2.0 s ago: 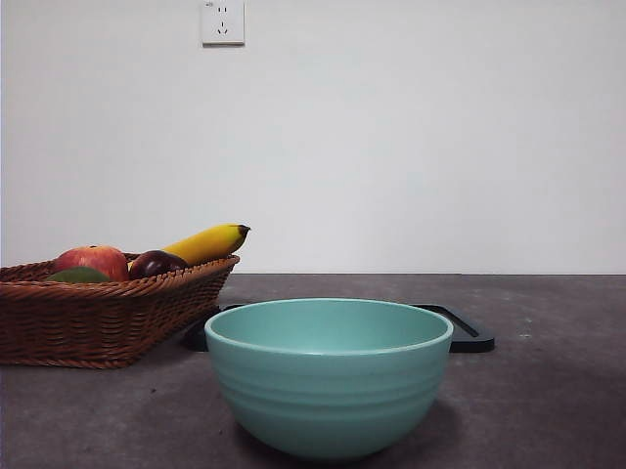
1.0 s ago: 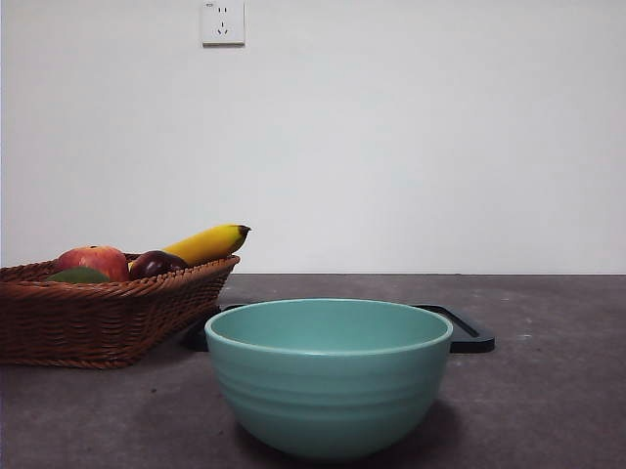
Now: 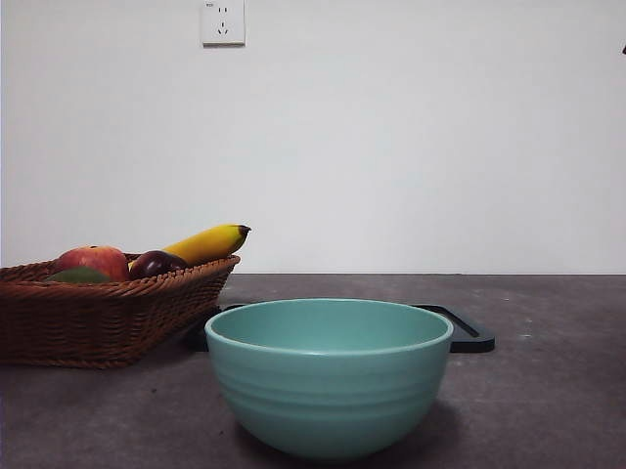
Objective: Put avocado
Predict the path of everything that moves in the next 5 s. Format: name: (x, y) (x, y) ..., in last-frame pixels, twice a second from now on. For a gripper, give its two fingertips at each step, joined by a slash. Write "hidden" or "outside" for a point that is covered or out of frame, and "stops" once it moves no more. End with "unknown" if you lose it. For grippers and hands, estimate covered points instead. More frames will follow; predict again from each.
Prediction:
green avocado: (77, 293) (77, 293) (77, 293) (77, 293) (76, 293) (72, 292) (143, 171) (278, 205) (312, 316) (331, 359) (340, 364)
left gripper: outside (0, 102)/(28, 64) (11, 207)/(94, 183) (31, 262)/(111, 258) (39, 294)/(112, 294) (42, 301)/(103, 302) (107, 174)/(184, 172) (238, 201)/(330, 205) (286, 311)/(370, 325) (302, 342)/(391, 356) (249, 156)/(325, 128)

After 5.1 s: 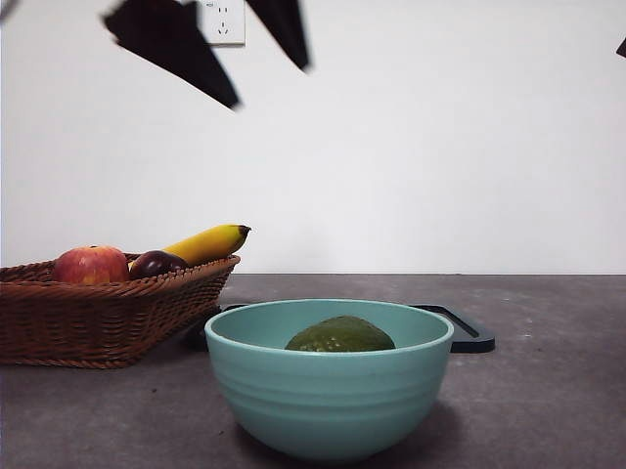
green avocado: (340, 364) (340, 364) (340, 364) (340, 364) (342, 363) hidden (335, 286) (335, 291) stops
teal bowl: (330, 377) (330, 377) (330, 377) (330, 377) (332, 377) (331, 243) (332, 269) (333, 294) stops
left gripper: (235, 107)/(306, 68) (106, 130)/(164, 52) (61, 138)/(103, 28) stops
right gripper: (621, 54)/(624, 124) (532, 63)/(580, 132) (422, 180)/(477, 225) (375, 313)/(420, 316) (382, 331)/(396, 328) (385, 220)/(395, 218) (379, 251)/(386, 249) (376, 264)/(394, 267) (404, 74)/(430, 86) (453, 43)/(477, 68) (467, 77)/(491, 103)

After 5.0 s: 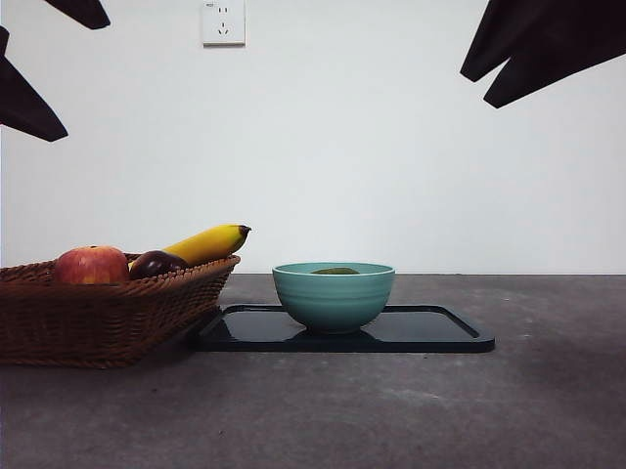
left gripper: (60, 138)/(102, 26) (76, 92)/(83, 82) (91, 36)/(97, 31) outside outside outside outside outside outside outside outside

